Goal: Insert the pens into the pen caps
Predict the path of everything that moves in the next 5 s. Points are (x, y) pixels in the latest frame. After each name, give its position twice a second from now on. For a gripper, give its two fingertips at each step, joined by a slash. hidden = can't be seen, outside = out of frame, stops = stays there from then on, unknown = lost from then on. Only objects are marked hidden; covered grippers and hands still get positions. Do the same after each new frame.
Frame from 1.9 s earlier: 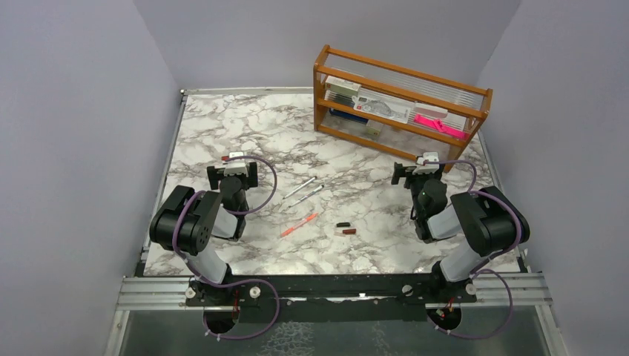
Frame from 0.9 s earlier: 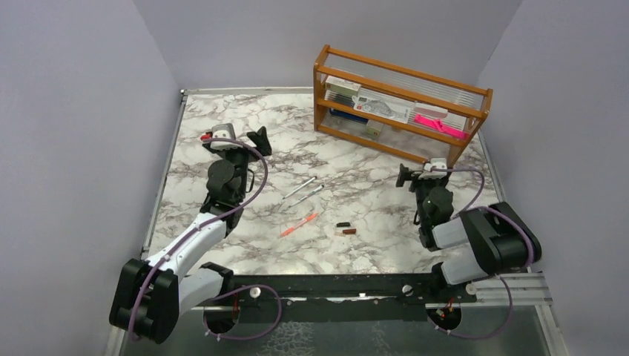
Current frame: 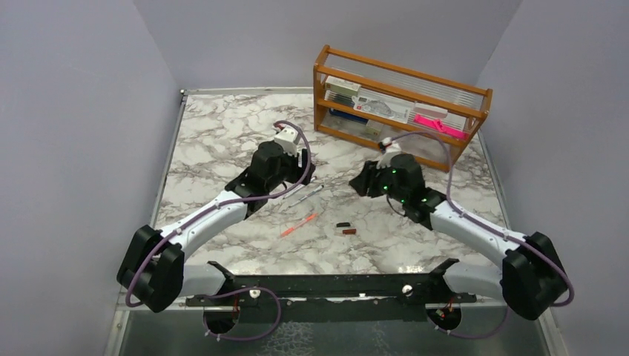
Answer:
orange pen: (301, 224) (301, 224) (301, 224) (301, 224) (299, 225) (301, 229) (303, 235) (313, 229) (319, 221) (322, 220) hidden
robot's left gripper: (296, 160)/(315, 167) (268, 162)/(292, 162) (251, 168)/(272, 159) (241, 167)/(262, 158) (239, 171)/(260, 162) (239, 172)/(260, 163) (239, 172)/(260, 163) (240, 171)/(260, 163) (243, 171)/(263, 163) stops
robot's right gripper: (351, 181)/(360, 179) (307, 221)/(316, 216) (301, 220)/(318, 215) (300, 212)/(321, 215) (304, 219)/(321, 223) (302, 219)/(313, 222) (306, 219)/(307, 219) (309, 210)/(310, 210) (301, 210)/(310, 205) (315, 220)/(325, 214) (319, 224)/(325, 221)

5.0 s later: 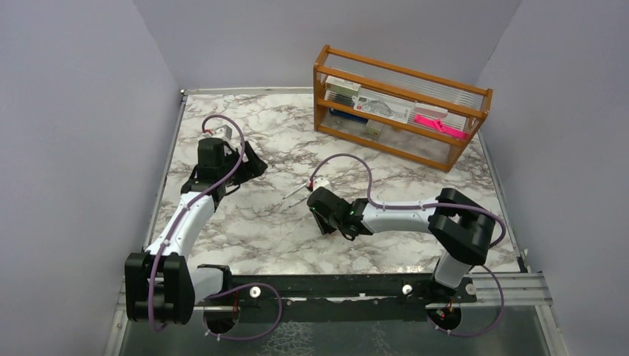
orange pen: hidden (321, 216) (316, 200) (320, 197) (316, 182) (311, 170) (308, 169) (308, 169) (312, 162) (318, 173) (318, 175)
robot's left gripper: (247, 172)/(266, 164) (267, 168)/(282, 163) (308, 176)/(320, 179) (313, 179)/(320, 182) (303, 159)/(316, 170) (296, 155)/(309, 166) (305, 155)/(310, 159) (310, 159)/(310, 159) (315, 152)/(315, 152) (324, 166)/(324, 166) (322, 166)/(324, 170)
robot's right gripper: (320, 224)/(324, 222) (321, 219)/(322, 219) (315, 201)/(317, 200) (316, 193)/(317, 192) (318, 187)/(319, 186) (312, 175)/(313, 174) (308, 176)/(309, 175) (308, 176)/(309, 175) (321, 168)/(335, 161) (311, 159)/(324, 154) (317, 158)/(319, 157)

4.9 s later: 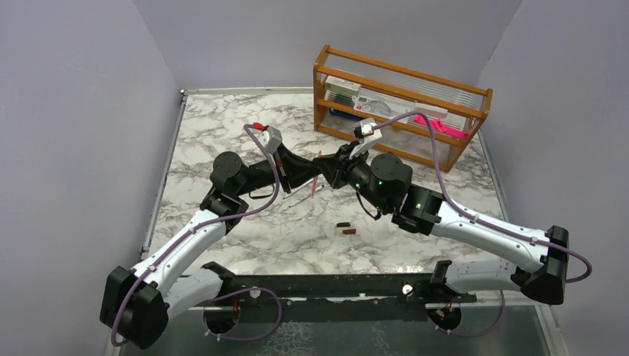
orange pen: (316, 175) (322, 172) (320, 171) (320, 171) (318, 172) (306, 159) (305, 159) (304, 161) stops
robot's left gripper: (323, 167)/(323, 168) (324, 169)/(326, 178) (330, 176)/(333, 185) (331, 176)/(333, 181) (332, 175)/(332, 176) (319, 164)/(320, 165) (315, 164)/(316, 164) (315, 166)/(316, 167) stops
robot's right gripper: (316, 158)/(317, 157) (325, 154)/(326, 154) (322, 155)/(323, 155) (320, 156)/(322, 155) (319, 158)/(320, 157) (338, 182)/(353, 176) (352, 234)/(357, 233) (342, 236)/(343, 235) (344, 237)/(345, 236) (343, 233)/(343, 233) (333, 220)/(333, 220)

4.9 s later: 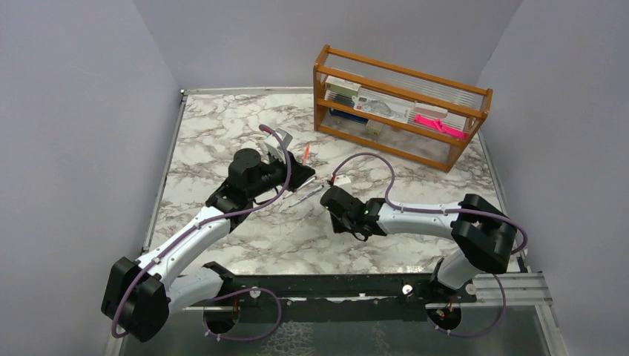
orange pen: (303, 164) (303, 164) (303, 164) (303, 164) (303, 164) (303, 164) (303, 164) (303, 164) (306, 170) (321, 183) (331, 185)
robot's left gripper: (314, 169)/(315, 170) (314, 169)/(315, 170) (314, 170)/(315, 170) (314, 170)/(314, 170) (314, 171)/(315, 171) (314, 170)/(315, 171) (314, 170)/(315, 171) (314, 171)/(315, 171) (319, 172)/(320, 172) (336, 184)/(336, 185) (346, 190)/(346, 190)
robot's right gripper: (334, 222)/(335, 222) (323, 211)/(327, 210) (330, 217)/(330, 217) (335, 224)/(336, 224) (338, 228)/(339, 228) (335, 225)/(343, 223) (336, 230)/(345, 228) (339, 229)/(342, 229) (336, 214)/(338, 213) (347, 156)/(348, 156) (346, 143)/(347, 143)

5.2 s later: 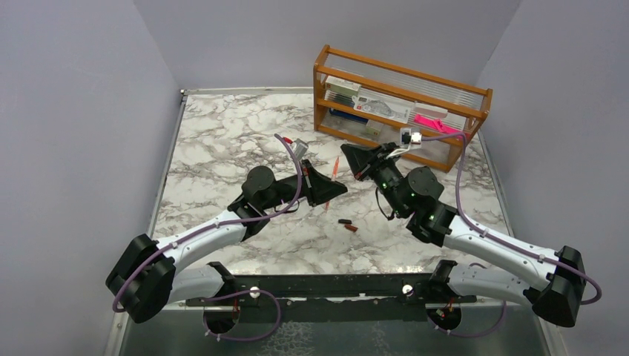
orange pen: (332, 183) (333, 183) (335, 182) (337, 182) (340, 179) (346, 170) (344, 176) (344, 176) (337, 151) (305, 155) (287, 163)
translucent pen cap: hidden hidden hidden (343, 158) (346, 157) (353, 149) (351, 156) (350, 157) (342, 130) (308, 138) hidden
robot's left gripper: (347, 187)/(347, 187) (348, 186)/(348, 187) (348, 186)/(349, 186) (351, 181)/(352, 181) (354, 178)/(354, 178) (359, 171)/(359, 172) (357, 175)/(357, 176) (357, 178)/(358, 179) (355, 150)/(355, 151) (332, 156)/(333, 156) (288, 158)/(289, 158)
robot's right gripper: (344, 145)/(345, 144) (340, 146)/(341, 146) (340, 149)/(341, 149) (345, 153)/(346, 153) (346, 152)/(346, 152) (349, 150)/(350, 150) (348, 154)/(349, 154) (350, 160)/(351, 160) (339, 193)/(343, 191) (359, 206)/(364, 205) (363, 213)/(368, 213)

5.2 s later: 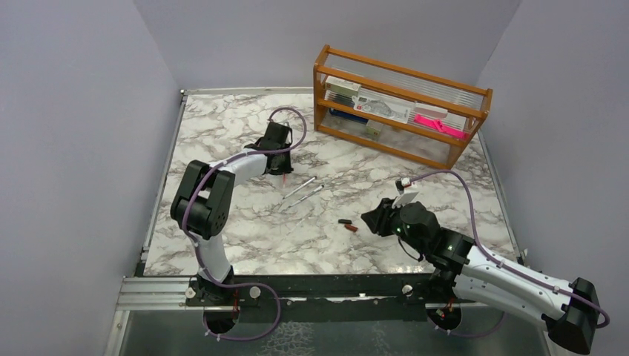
orange pen: (285, 169) (285, 174) (285, 174) (285, 174) (285, 174) (286, 173) (294, 165) (309, 151) (318, 132) stops
translucent pen cap: hidden hidden hidden hidden hidden (286, 160) (290, 153) (302, 142) hidden hidden hidden
white pen: (300, 188) (300, 188) (300, 188) (301, 189) (301, 191) (304, 194) stops
robot's left gripper: (286, 170)/(289, 169) (283, 169)/(289, 168) (302, 164)/(302, 164) (298, 206)/(298, 206) (300, 217)/(300, 217) (310, 206)/(310, 206) (311, 203)/(311, 203) (307, 205)/(307, 205) (301, 198)/(304, 198) (291, 210)/(301, 208) (290, 208)/(301, 207)
robot's right gripper: (363, 214)/(368, 213) (360, 214)/(366, 213) (314, 176)/(315, 176) (307, 178)/(308, 178) (307, 178)/(308, 178) (314, 189)/(315, 189) (319, 200)/(320, 199) (321, 208)/(322, 207) (323, 151)/(328, 151) (328, 138)/(341, 134) (329, 149)/(337, 146)

